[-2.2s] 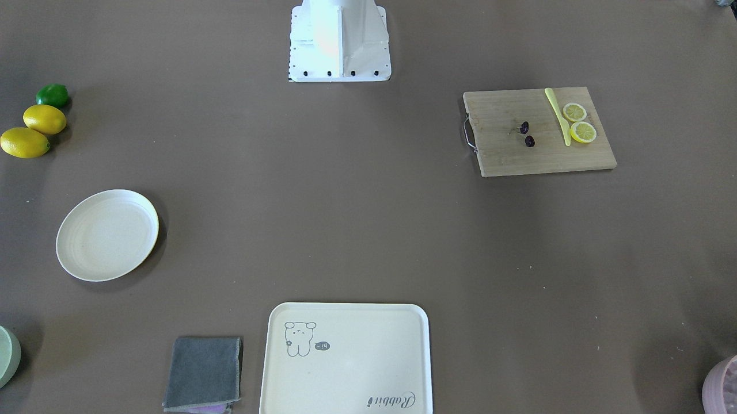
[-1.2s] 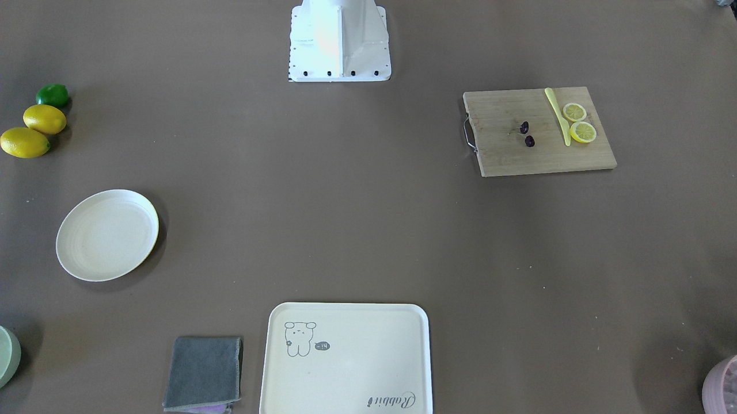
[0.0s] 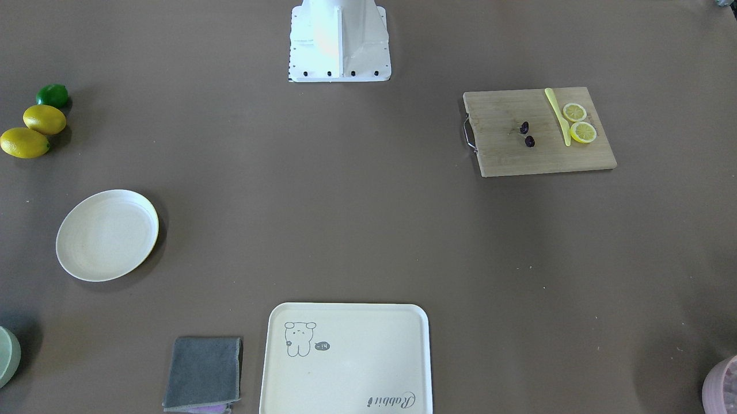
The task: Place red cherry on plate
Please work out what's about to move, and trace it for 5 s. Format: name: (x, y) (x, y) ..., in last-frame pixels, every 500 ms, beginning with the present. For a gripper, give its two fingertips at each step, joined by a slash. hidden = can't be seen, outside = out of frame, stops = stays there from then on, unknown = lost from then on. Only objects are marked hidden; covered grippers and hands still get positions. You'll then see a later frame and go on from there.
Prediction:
round white plate: (107, 235) (107, 235) (107, 235) (166, 234) (236, 232) (301, 218) (366, 203) (379, 200) stops
robot's left gripper: outside outside outside outside outside outside outside (702, 172)/(662, 160) (596, 156)/(560, 151) (557, 143)/(523, 139) (539, 136)/(520, 133)
robot's right gripper: outside (42, 208)/(0, 213) (78, 222)/(49, 223) (84, 223)/(81, 223) (185, 221)/(184, 221) (315, 197)/(313, 197) (335, 191)/(321, 190) (271, 208)/(230, 205) (89, 219)/(37, 221) outside outside

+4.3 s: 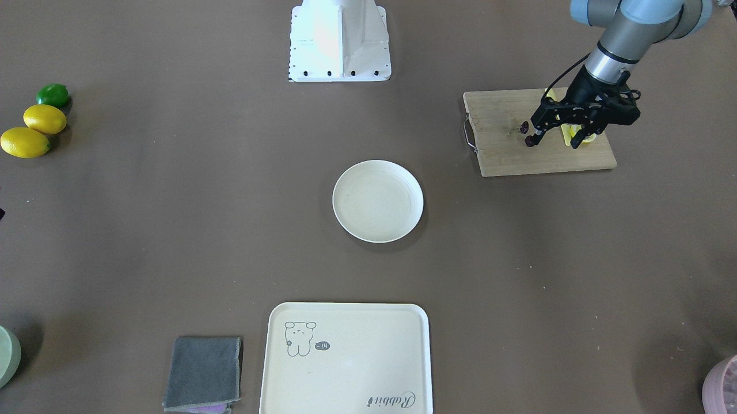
pair of dark red cherries: (526, 135) (526, 135) (526, 135) (520, 135) (501, 137) (462, 153) (411, 181) (395, 191) stops
robot's left gripper: (570, 147)/(534, 143) (541, 138)/(516, 134) (537, 131)/(521, 129) (528, 126)/(518, 124) (519, 122)/(516, 122) (465, 134)/(463, 133) (404, 170)/(402, 170) (404, 183)/(384, 180) (446, 177)/(407, 174) (574, 167)/(524, 163) outside

